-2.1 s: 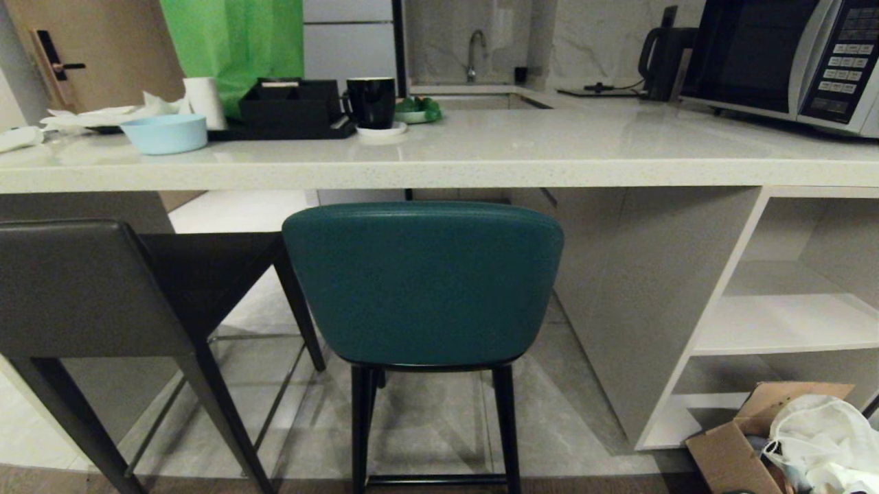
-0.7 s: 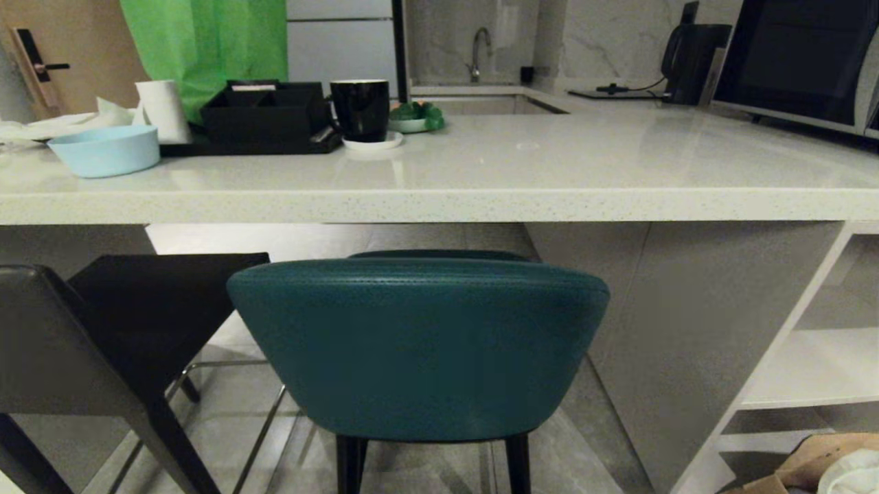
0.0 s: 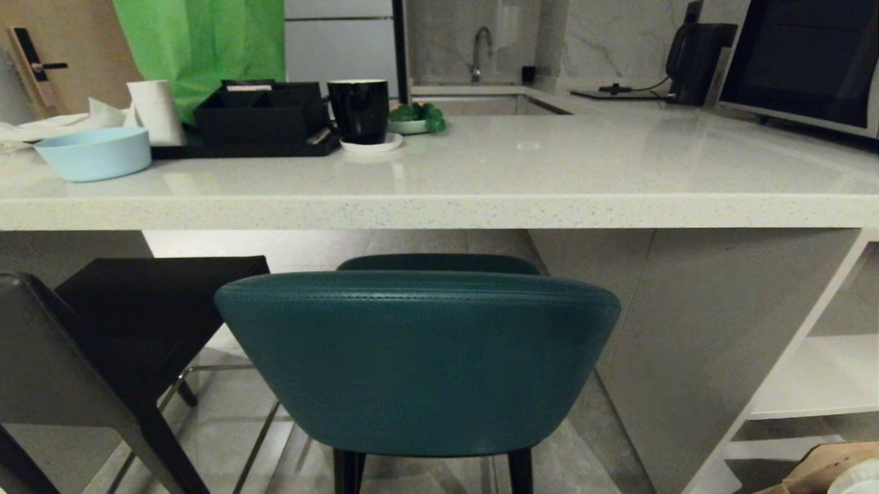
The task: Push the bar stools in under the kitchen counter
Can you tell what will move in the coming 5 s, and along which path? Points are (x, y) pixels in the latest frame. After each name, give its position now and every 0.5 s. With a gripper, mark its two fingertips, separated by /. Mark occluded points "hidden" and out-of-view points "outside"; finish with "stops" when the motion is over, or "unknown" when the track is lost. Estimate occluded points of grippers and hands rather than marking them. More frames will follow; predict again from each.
dark gray bar stool: (110, 369) (110, 369) (110, 369) (110, 369) (110, 369) (110, 369) (110, 369) (118, 360) (135, 341) (152, 317) (169, 292)
left gripper: outside outside (176, 349)/(168, 350) (247, 323)/(241, 324) (275, 313)/(270, 313) (283, 312)/(278, 312) (282, 315)/(277, 315) (283, 318)/(277, 318) (289, 321)/(283, 321) stops
right gripper: outside outside (702, 361)/(708, 357) (638, 336)/(643, 332) (594, 318)/(599, 314) (567, 315)/(572, 311) (554, 319)/(560, 315) (554, 320)/(559, 316) (560, 319)/(565, 314) stops

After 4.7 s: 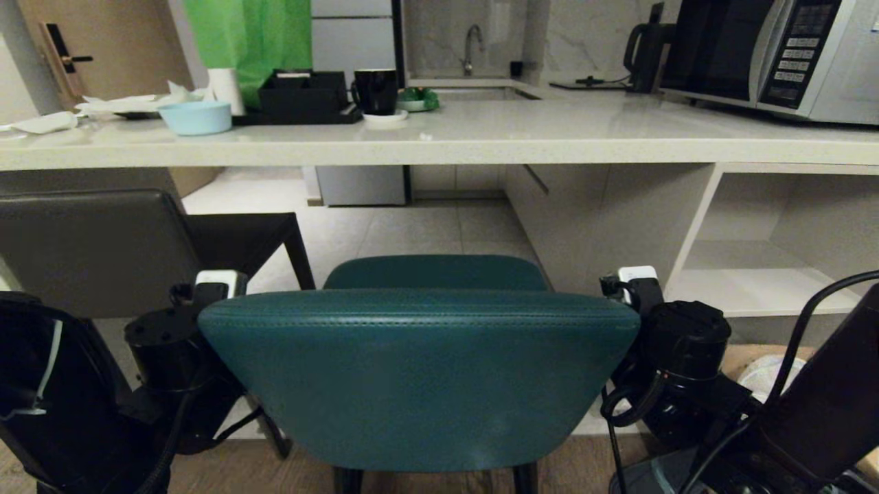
dark gray bar stool: (158, 309) (174, 284) (179, 279) stops
left gripper: (290, 321)/(284, 321) (291, 322)/(285, 322) (279, 316)/(274, 316) (263, 308)/(257, 308) (231, 294)/(224, 294) (164, 277)/(158, 275) outside outside outside outside outside
right gripper: (564, 321)/(570, 317) (566, 321)/(571, 317) (575, 308)/(580, 305) (587, 293)/(593, 290) (614, 290)/(619, 285) (702, 241)/(709, 236) outside outside outside outside outside

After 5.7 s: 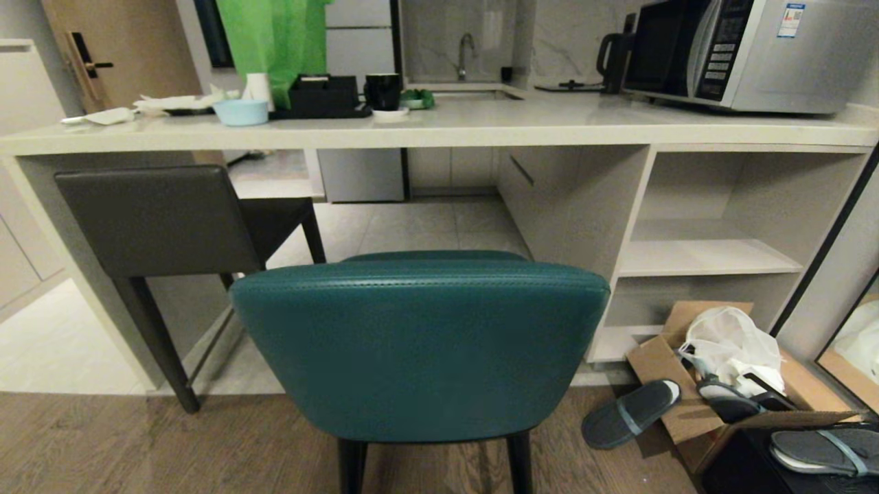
teal bar stool: (422, 368) (496, 368) (577, 367) (651, 366) (688, 364) (711, 362) (725, 361) (739, 360) (751, 363) (761, 377) (776, 397)
dark gray bar stool: (191, 270) (218, 269) (248, 269) (284, 268) (322, 268) (357, 269) (385, 269) (413, 269) (434, 274) (435, 293) (435, 318)

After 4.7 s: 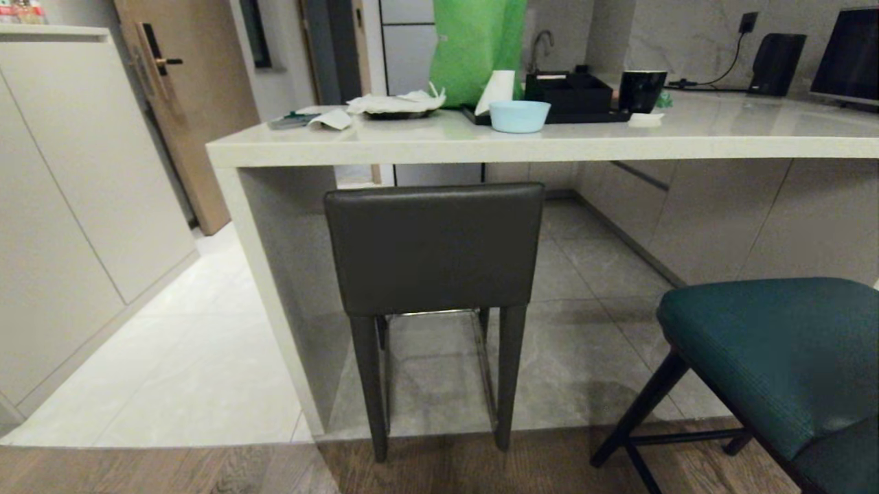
teal bar stool: (764, 381) (782, 405) (792, 411) (803, 417) (813, 423) (826, 432) (839, 441) stops
dark gray bar stool: (435, 299) (435, 327) (448, 335) (462, 340) (475, 346) (479, 354) (483, 363) stops
left gripper: outside outside outside outside outside outside outside outside outside (178, 444)/(130, 390) (259, 411)/(240, 356)
right gripper: outside outside outside outside outside outside outside outside outside (775, 390)/(813, 350) (707, 405)/(719, 346)

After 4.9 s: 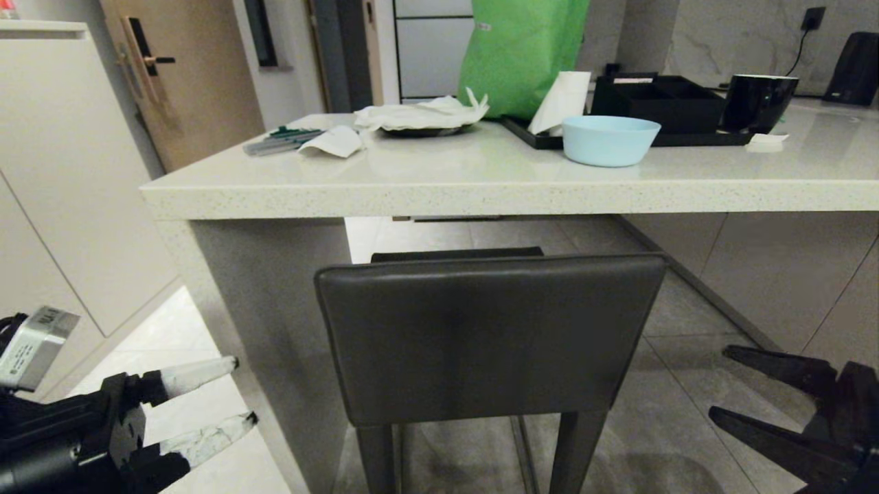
teal bar stool: (845, 445) (845, 445) (845, 445) (845, 445) (845, 445) (845, 445) (845, 445) (845, 445) (841, 442) (808, 421) (776, 395)
dark gray bar stool: (485, 366) (485, 366) (485, 366) (484, 365) (476, 360) (473, 356) (468, 359) (459, 367) (452, 375) stops
left gripper: (255, 417)/(236, 361) (285, 369)/(269, 325) (337, 353)/(314, 316) (352, 344)/(329, 311) (337, 336)/(317, 303) (351, 326)/(328, 296) (359, 333)/(332, 303) (358, 356)/(328, 323) (358, 377)/(325, 341) (366, 384)/(330, 346) (367, 388)/(330, 349)
right gripper: (710, 412)/(724, 351) (685, 363)/(687, 313) (648, 343)/(654, 301) (624, 346)/(635, 304) (616, 352)/(626, 309) (603, 350)/(616, 307) (593, 357)/(607, 311) (586, 374)/(600, 323) (581, 388)/(593, 333) stops

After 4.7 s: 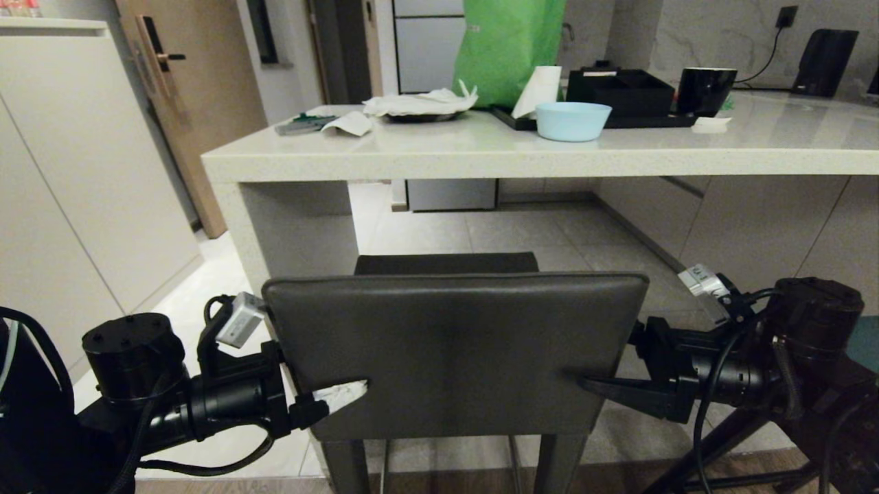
teal bar stool: (787, 410) (766, 382) (761, 370) (758, 360) stops
dark gray bar stool: (455, 376) (453, 379) (454, 380) (454, 381) (441, 360) (446, 364) stops
left gripper: (369, 386)/(332, 347) (366, 389)/(328, 350) (364, 389)/(326, 349) (362, 388)/(323, 349) (324, 337)/(271, 319) (272, 328)/(211, 321) (174, 289)/(101, 300) (70, 325)/(20, 345) outside outside outside
right gripper: (580, 383)/(595, 329) (581, 384)/(597, 331) (580, 385)/(598, 331) (580, 387)/(599, 332) (585, 326)/(619, 297) (680, 293)/(729, 291) outside outside outside outside outside

